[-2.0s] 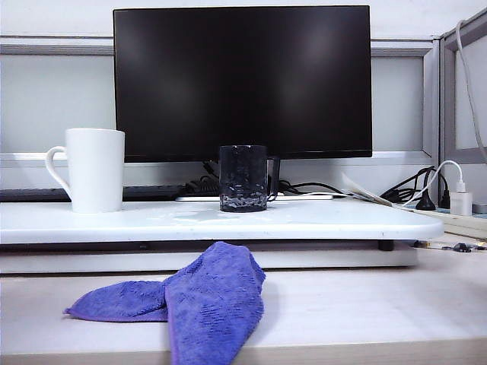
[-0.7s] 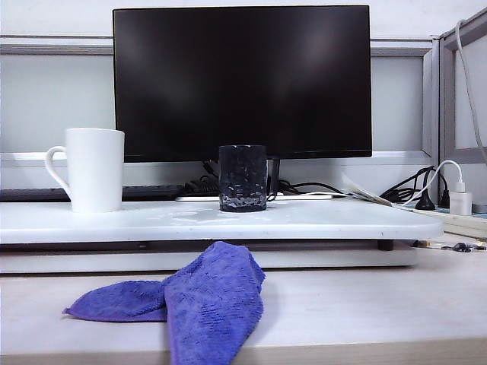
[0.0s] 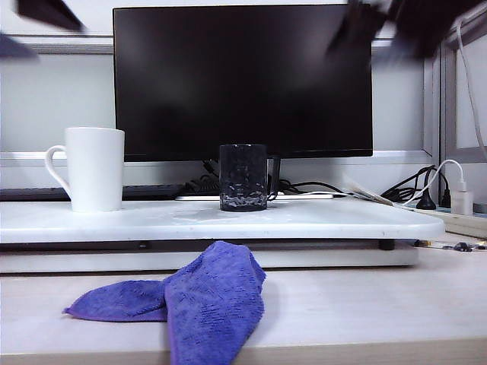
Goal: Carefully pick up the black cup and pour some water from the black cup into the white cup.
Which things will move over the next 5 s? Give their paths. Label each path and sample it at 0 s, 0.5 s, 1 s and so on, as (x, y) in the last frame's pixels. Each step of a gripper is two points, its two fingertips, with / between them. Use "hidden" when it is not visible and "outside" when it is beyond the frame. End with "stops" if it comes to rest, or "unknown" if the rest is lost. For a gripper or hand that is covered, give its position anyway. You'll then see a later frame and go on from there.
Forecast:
black translucent cup: (246, 178) (246, 178) (246, 178) (244, 177) (246, 177) (247, 177) (236, 133) (214, 59) (177, 90) (152, 108) (154, 116)
robot's left gripper: (38, 58)/(84, 34) (48, 112)/(98, 100) (39, 111)/(91, 101) (39, 113)/(91, 103) (36, 126)/(89, 116) (33, 135)/(87, 125) (39, 108)/(91, 98) (40, 52)/(89, 38) (33, 77)/(83, 65) (33, 96)/(83, 85) (26, 107)/(78, 97)
robot's right gripper: (327, 56)/(370, 66) (292, 135)/(329, 140) (271, 158)/(305, 163) (265, 176)/(294, 178) (270, 169)/(278, 170) (271, 167)/(272, 167) (273, 157)/(275, 158) (238, 54)/(239, 55) (198, 88)/(200, 89) (178, 98)/(180, 98) (181, 100)/(183, 99)

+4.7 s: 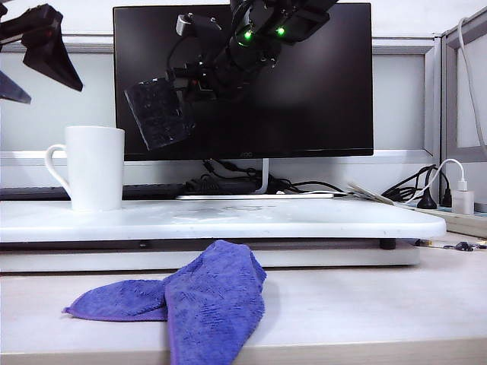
black translucent cup: (160, 113) (151, 117) (154, 121) (157, 122) (158, 121) (158, 118) (158, 114) (157, 112) (154, 109) (154, 106) (155, 105)
robot's left gripper: (31, 101)/(82, 89) (25, 107)/(78, 97) (25, 108)/(77, 97) (25, 109)/(77, 99) (24, 110)/(77, 99) (24, 110)/(77, 99) (23, 114)/(76, 103) (22, 115)/(75, 104) (21, 118)/(74, 107) stops
robot's right gripper: (183, 99)/(184, 99) (177, 98)/(178, 98) (173, 94)/(175, 94) (173, 93)/(174, 92) (172, 88)/(173, 87) (167, 84)/(169, 82) (166, 81)/(167, 80) (158, 77)/(159, 76) (155, 73)/(156, 71) (155, 72)/(156, 70) (154, 68)/(155, 67)

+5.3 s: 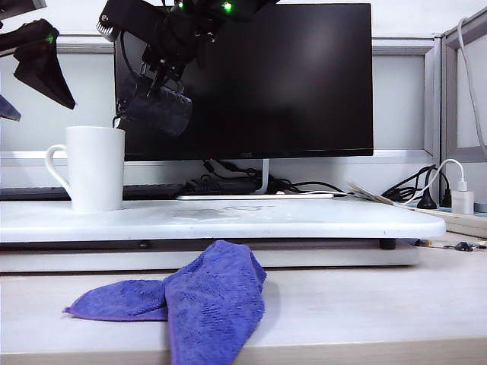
black translucent cup: (155, 104) (140, 95) (188, 32) (258, 31) (277, 19) (271, 101) (262, 156) (257, 165) (254, 173) (253, 176) (252, 176)
robot's left gripper: (21, 118)/(74, 107) (21, 118)/(74, 107) (20, 115)/(73, 104) (17, 64)/(69, 47) (20, 63)/(72, 43) (19, 66)/(71, 46) (16, 75)/(69, 56) (15, 78)/(68, 59) stops
robot's right gripper: (154, 68)/(155, 67) (154, 67)/(155, 66) (214, 16)/(216, 16) (282, 16)/(284, 16) outside (305, 96)/(308, 96) (294, 150)/(296, 151) (287, 162)/(289, 163) (285, 171)/(287, 171) (285, 171)/(286, 171) (281, 173)/(291, 174)

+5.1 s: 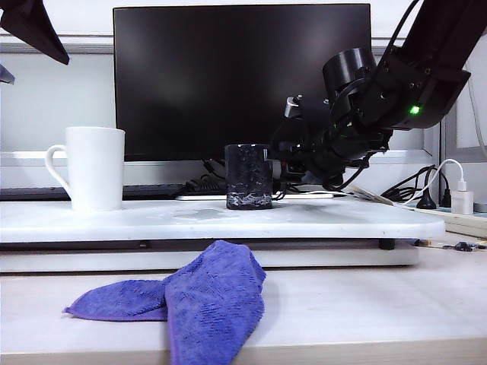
robot's left gripper: (15, 80)/(67, 62) (15, 80)/(67, 62) (32, 26)/outside outside outside outside outside outside outside outside outside
robot's right gripper: (279, 181)/(295, 182) (276, 154)/(303, 156) (306, 24)/(337, 30) outside outside (469, 71)/outside outside outside outside outside outside

